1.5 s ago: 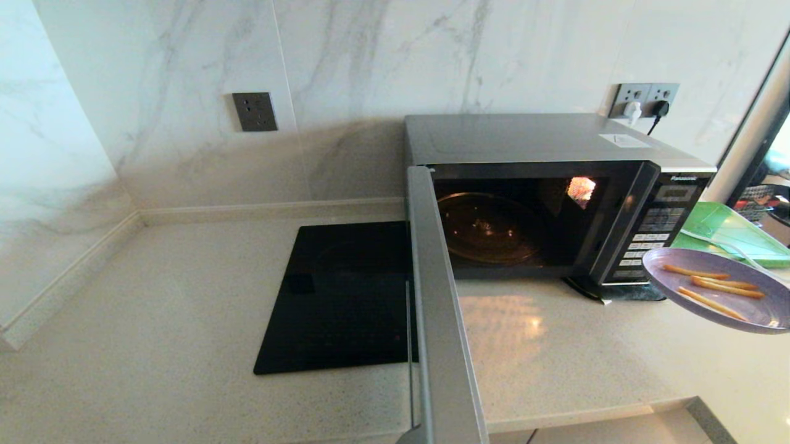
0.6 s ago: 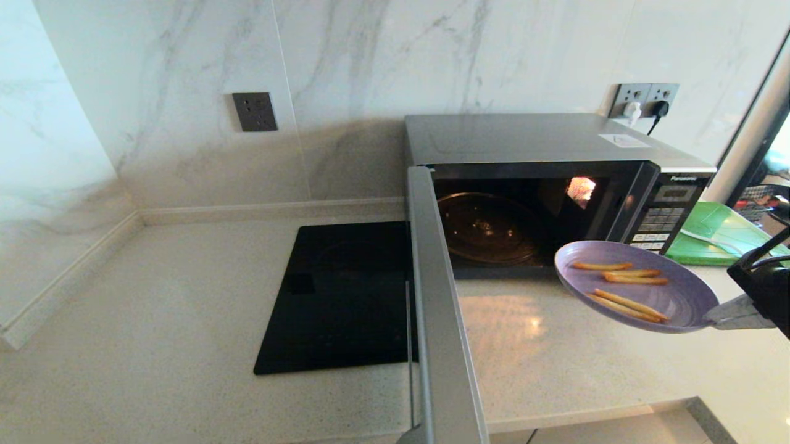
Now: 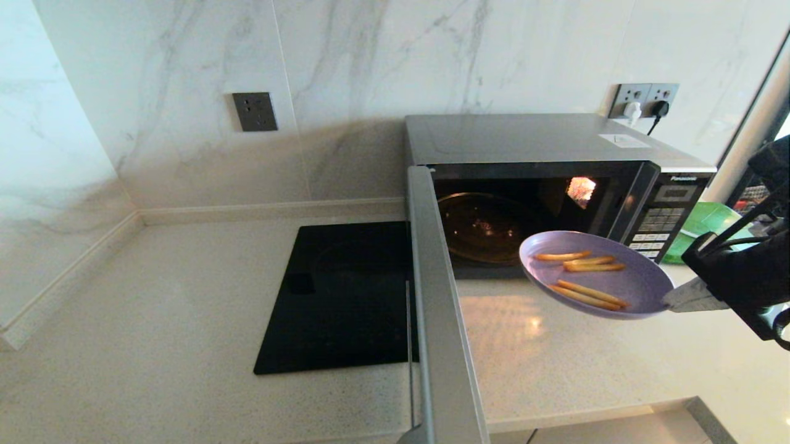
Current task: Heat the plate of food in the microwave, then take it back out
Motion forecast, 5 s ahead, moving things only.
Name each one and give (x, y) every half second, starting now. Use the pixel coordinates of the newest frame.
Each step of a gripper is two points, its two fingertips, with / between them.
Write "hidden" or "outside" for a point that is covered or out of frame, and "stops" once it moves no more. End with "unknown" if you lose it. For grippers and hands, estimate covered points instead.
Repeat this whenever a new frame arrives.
purple plate of fries: (597, 275) (567, 260) (538, 245) (510, 230) (501, 225) (494, 229) (488, 235) (482, 241) stops
robot's right gripper: (665, 303)/(667, 304) (629, 285)/(630, 286) (592, 260)/(593, 262) (557, 249)/(558, 250) (539, 244)/(540, 245) (526, 249)/(527, 249) (526, 248)/(529, 250) (517, 237)/(539, 259) (532, 235)/(566, 265) (582, 249)/(621, 282) (658, 247)/(659, 248)

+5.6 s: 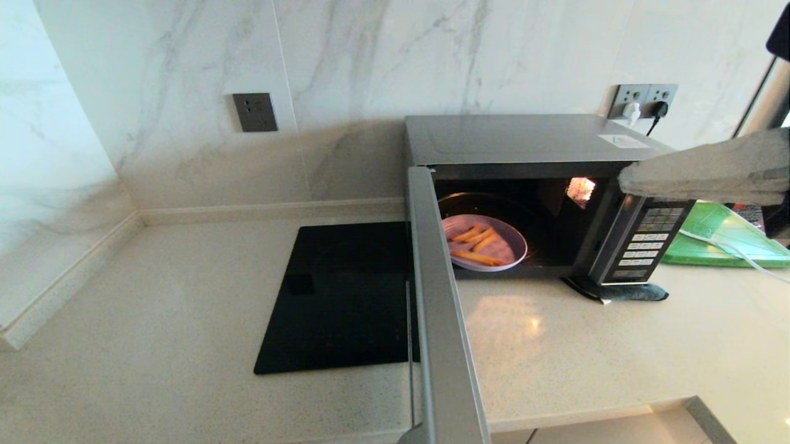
black and silver microwave door: (441, 316) (441, 316) (441, 316) (441, 316) (441, 316) (441, 316) (441, 316) (442, 317) (443, 317) (488, 327) (523, 326)
robot's right gripper: (618, 176)/(618, 177) (536, 206)/(535, 208) (413, 282)/(415, 283) (369, 315)/(371, 315) (384, 302)/(386, 302) (421, 278)/(423, 278) (437, 271)/(440, 271) (409, 300)/(411, 299) (390, 339)/(393, 339) (441, 324)/(443, 324) (486, 305)/(488, 305)

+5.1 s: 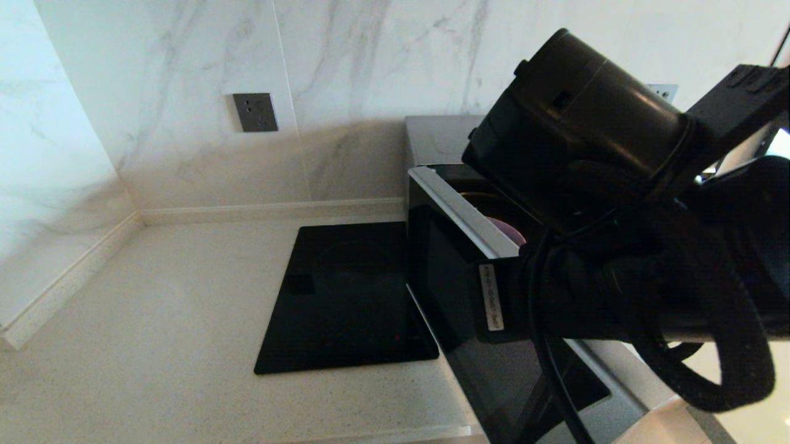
black and silver microwave door: (527, 326) (551, 314) (559, 284) (551, 259) (539, 236) (534, 232) stops
robot's right gripper: (490, 303)/(492, 302) (524, 279)/(526, 279) (575, 259)/(577, 260) (613, 227)/(616, 227) (596, 198)/(597, 198) (608, 187)/(610, 188) (630, 189)/(631, 190) (676, 202)/(678, 203) (766, 224)/(767, 226) (691, 248)/(691, 249) (671, 267)/(671, 268)

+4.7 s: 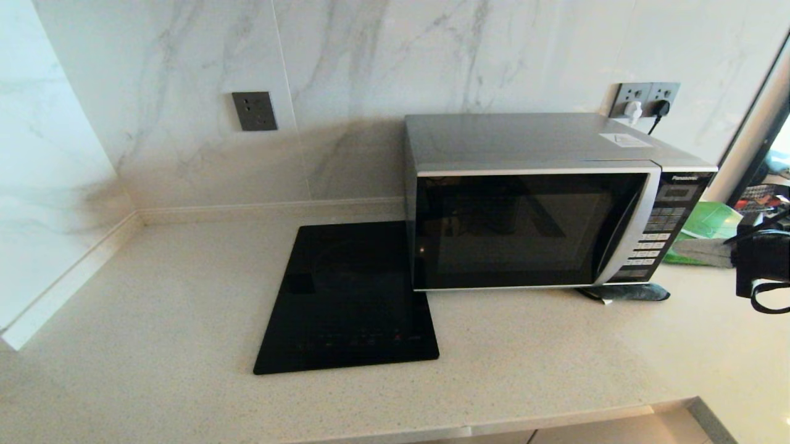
robot's right gripper: (679, 248)/(679, 249) (667, 273)/(667, 274) (658, 279)/(658, 280) (646, 277)/(646, 278) (642, 275)/(642, 276) (640, 275)/(640, 276) (651, 268)/(651, 269) (690, 241)/(690, 242) (729, 268)/(730, 269) outside outside

